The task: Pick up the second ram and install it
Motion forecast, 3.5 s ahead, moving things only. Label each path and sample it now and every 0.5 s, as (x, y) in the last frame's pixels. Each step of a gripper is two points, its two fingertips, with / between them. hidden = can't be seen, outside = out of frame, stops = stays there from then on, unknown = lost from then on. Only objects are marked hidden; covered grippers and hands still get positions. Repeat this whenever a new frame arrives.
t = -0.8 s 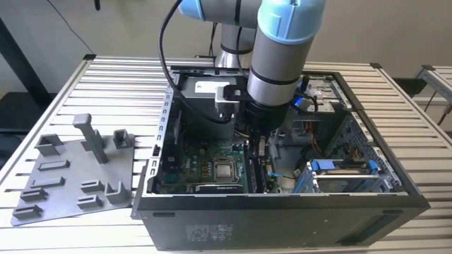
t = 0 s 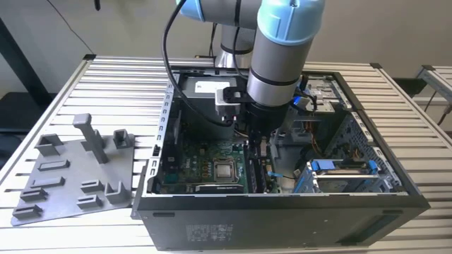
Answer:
gripper: (253, 157)/(253, 157) (252, 158)/(252, 158) (252, 160)/(252, 160) (252, 161)/(252, 161) (253, 155)/(253, 156) (254, 150)/(254, 150) (255, 145)/(255, 146) (255, 144)/(255, 145)

